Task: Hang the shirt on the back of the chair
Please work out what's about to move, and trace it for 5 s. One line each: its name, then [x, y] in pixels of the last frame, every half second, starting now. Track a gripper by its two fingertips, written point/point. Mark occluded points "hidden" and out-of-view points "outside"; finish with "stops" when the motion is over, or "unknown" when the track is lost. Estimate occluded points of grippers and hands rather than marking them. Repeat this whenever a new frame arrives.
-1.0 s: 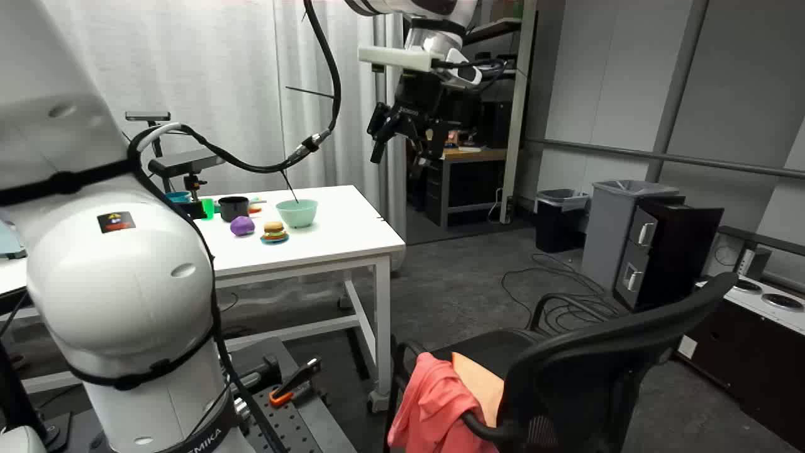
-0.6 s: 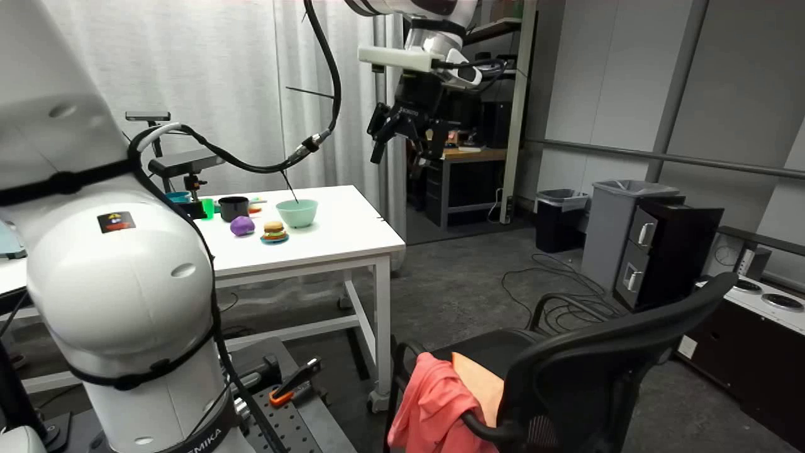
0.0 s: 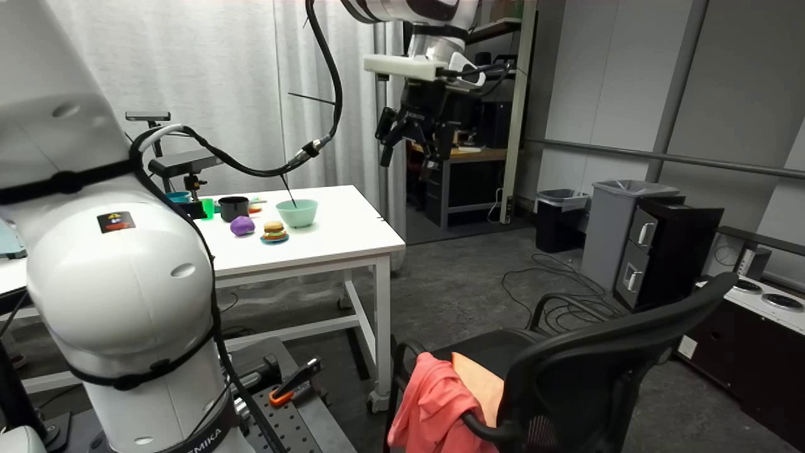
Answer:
coral red shirt: [436, 409] [436, 409] [436, 409] [436, 409] [436, 409] [436, 409] [436, 409] [436, 409] [440, 402] [461, 376] [511, 336]
gripper: [423, 181]/[387, 167] [461, 215]/[427, 203] [477, 265]/[446, 252] [478, 307]/[448, 290] [480, 337]/[451, 317] [473, 365]/[445, 343] [465, 385]/[439, 359] [458, 378]/[447, 367] [466, 356]/[465, 355] [500, 299]/[499, 298] [535, 225]/[534, 225]

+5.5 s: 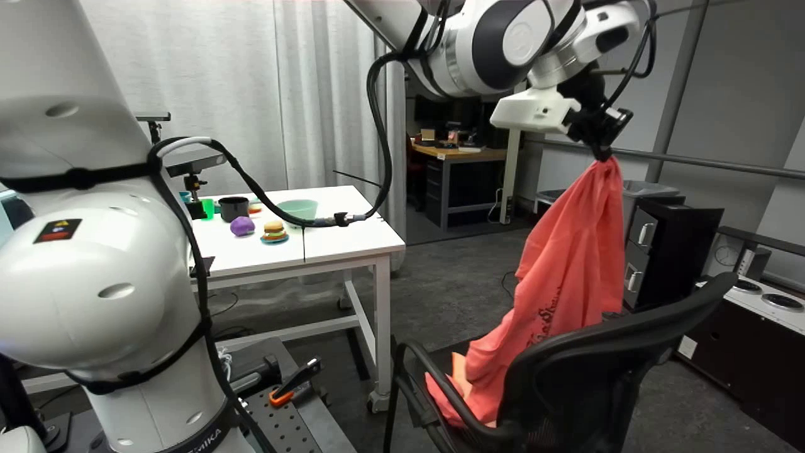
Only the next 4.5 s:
coral red shirt: [557, 298] [651, 232] [700, 218] [627, 346] [626, 366] stops
gripper: [607, 155]/[606, 155] [747, 38]/[745, 39] outside outside outside/[768, 91] [707, 185]/[658, 163] [647, 195]/[602, 171] [663, 193]/[608, 167] stops

